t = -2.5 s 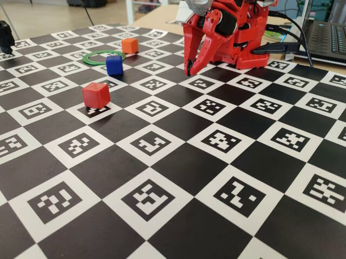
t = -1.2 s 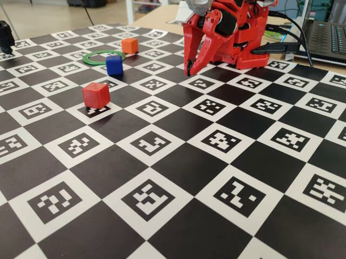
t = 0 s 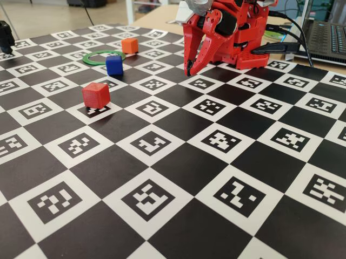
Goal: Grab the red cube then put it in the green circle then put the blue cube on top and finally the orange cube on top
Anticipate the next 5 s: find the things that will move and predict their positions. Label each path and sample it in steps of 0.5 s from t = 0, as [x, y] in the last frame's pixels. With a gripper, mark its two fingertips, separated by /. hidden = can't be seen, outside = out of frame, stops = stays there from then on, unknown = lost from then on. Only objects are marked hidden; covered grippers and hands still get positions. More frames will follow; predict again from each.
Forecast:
red cube: [96, 96] [96, 96] [96, 96] [96, 96] [96, 96] [96, 96] [96, 96] [96, 96] [96, 96] [98, 87] [101, 72]
red robot gripper: [192, 75]/[188, 76] [193, 75]/[188, 75] [178, 24]/[179, 23] outside [68, 37]/[121, 33] [66, 69]/[117, 60] [64, 102]/[113, 87] [66, 107]/[110, 91] [68, 112]/[107, 94] [75, 104]/[107, 86] [85, 88]/[110, 72]

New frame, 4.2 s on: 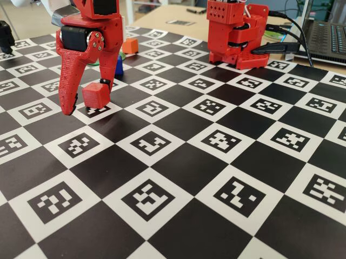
red cube: [96, 96] [99, 81] [102, 66] [99, 24] [101, 3] [105, 19] [106, 40] [103, 47] [104, 49] stops
red robot gripper: [69, 114]/[105, 95] [79, 98]/[108, 81] [89, 81]/[111, 67] [89, 33]/[107, 26] [91, 9]/[109, 6] [96, 27]/[112, 24] [99, 48]/[113, 45] [96, 55]/[111, 51] [96, 57]/[111, 53] [97, 59]/[112, 54] [94, 60]/[112, 54]

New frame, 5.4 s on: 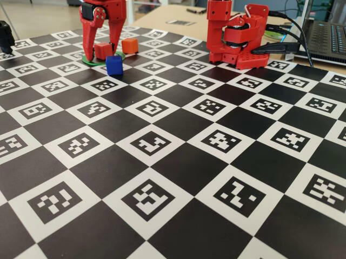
red robot gripper: [90, 60]/[112, 54] [85, 43]/[111, 38] [81, 23]/[109, 20] outside [90, 17]/[128, 16] [90, 40]/[128, 37] [93, 66]/[129, 59] [93, 73]/[128, 66] [91, 73]/[128, 68] [88, 70]/[128, 69] [85, 68]/[128, 70]

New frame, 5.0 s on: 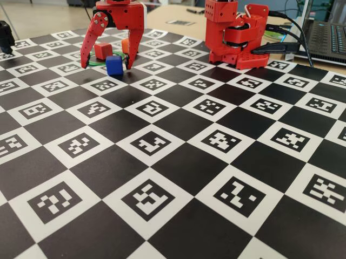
blue cube: [115, 65] [115, 65] [116, 54] [110, 22] [107, 11] [98, 21] [103, 31] [103, 37] stops
red robot gripper: [85, 68]/[128, 70] [99, 71]/[128, 70] [105, 60]/[127, 58] [99, 29]/[120, 26] [98, 18]/[115, 16] [89, 26]/[105, 23] [93, 38]/[110, 34] [94, 44]/[111, 40] [86, 31]/[113, 28] [94, 10]/[123, 10] [113, 20]/[143, 19]

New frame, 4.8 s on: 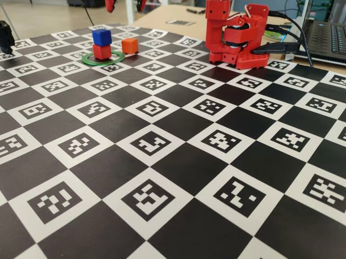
orange cube: [130, 46] [130, 46] [130, 46] [130, 46] [130, 46] [130, 45] [133, 43] [133, 39] [118, 27] [104, 16] [98, 14]
red robot gripper: [110, 12]/[139, 12] [117, 32]/[146, 30] [119, 48]/[147, 44] [118, 52]/[144, 47] [118, 52]/[141, 47] [121, 52]/[139, 46] [125, 50]/[139, 43] [126, 46]/[137, 39] [110, 34]/[124, 28] [94, 23]/[111, 18] [87, 21]/[105, 17]

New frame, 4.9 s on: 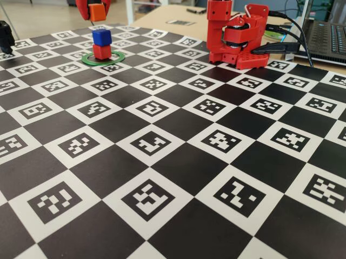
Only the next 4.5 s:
orange cube: [97, 12] [101, 18] [101, 22] stops
red robot gripper: [86, 20]/[104, 16] [90, 25]/[108, 22] [91, 30]/[109, 25] [81, 30]/[109, 25] outside [94, 19]/[119, 24] [152, 53]/[159, 52] [175, 68]/[175, 67] [184, 74]/[181, 75] [187, 74]/[184, 74]

